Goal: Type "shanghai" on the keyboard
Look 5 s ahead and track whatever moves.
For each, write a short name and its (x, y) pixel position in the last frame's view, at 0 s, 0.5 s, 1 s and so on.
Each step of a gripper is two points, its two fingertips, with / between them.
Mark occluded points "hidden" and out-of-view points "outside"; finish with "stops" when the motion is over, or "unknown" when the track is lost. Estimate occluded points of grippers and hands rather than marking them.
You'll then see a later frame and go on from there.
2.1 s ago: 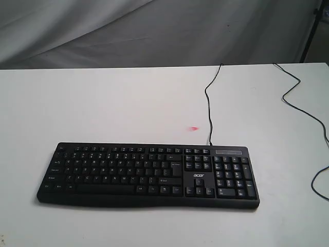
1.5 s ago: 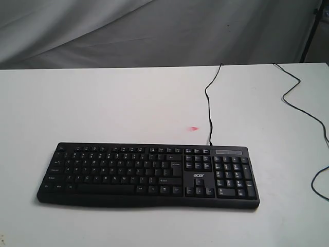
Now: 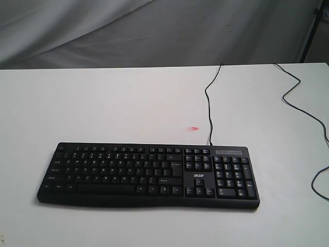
robot's right gripper: outside outside outside outside outside outside (158, 13)/(158, 13) (98, 101)/(98, 101) (84, 141)/(84, 141) (83, 161)/(83, 161) (63, 165)/(63, 165)

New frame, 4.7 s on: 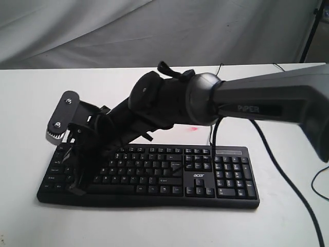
robot's right gripper: (67, 164)/(67, 164) (65, 162)/(65, 162) (65, 163)/(65, 163) (68, 167)/(68, 167) (71, 170)/(71, 170) (73, 172)/(73, 172) (69, 167)/(69, 167) (89, 162)/(89, 162) (110, 164)/(110, 164) (107, 165)/(107, 165) (108, 168)/(108, 168)

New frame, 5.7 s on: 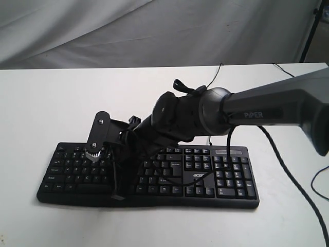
robot's right gripper: (108, 170)/(108, 170) (109, 171)/(109, 171) (96, 170)/(96, 170) (55, 166)/(55, 166) (63, 171)/(63, 171) (64, 170)/(64, 170) (65, 171)/(65, 171) (58, 167)/(58, 167) (96, 168)/(96, 168) (107, 172)/(107, 172) (109, 181)/(109, 181)

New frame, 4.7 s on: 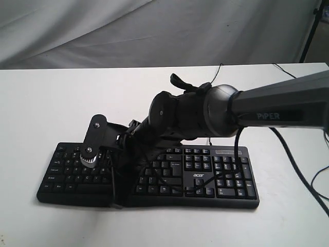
robot's right gripper: (108, 178)/(108, 178) (109, 179)/(109, 179) (111, 179)/(111, 179) (112, 179)/(112, 179) (101, 168)/(101, 168) (97, 171)/(97, 171) (97, 171)/(97, 171) (99, 173)/(99, 173) (97, 168)/(97, 168) (108, 166)/(108, 166) (108, 169)/(108, 169)

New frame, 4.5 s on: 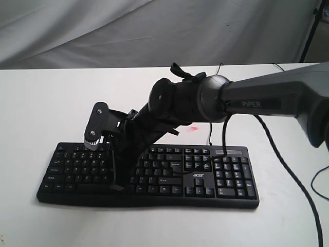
robot's right gripper: (108, 166)/(108, 166) (108, 169)/(108, 169) (108, 171)/(108, 171) (108, 172)/(108, 172) (104, 165)/(104, 165) (60, 163)/(60, 163) (57, 168)/(57, 168) (61, 167)/(61, 167) (62, 167)/(62, 167) stops

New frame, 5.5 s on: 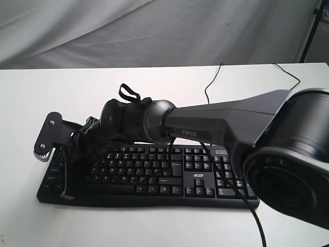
robot's right gripper: (63, 169)/(63, 169) (64, 172)/(64, 172) (57, 165)/(57, 165) (92, 154)/(92, 154) (120, 159)/(120, 159) (123, 166)/(123, 166) (126, 165)/(126, 165) (125, 163)/(125, 163) (111, 133)/(111, 133) (99, 61)/(99, 61) outside

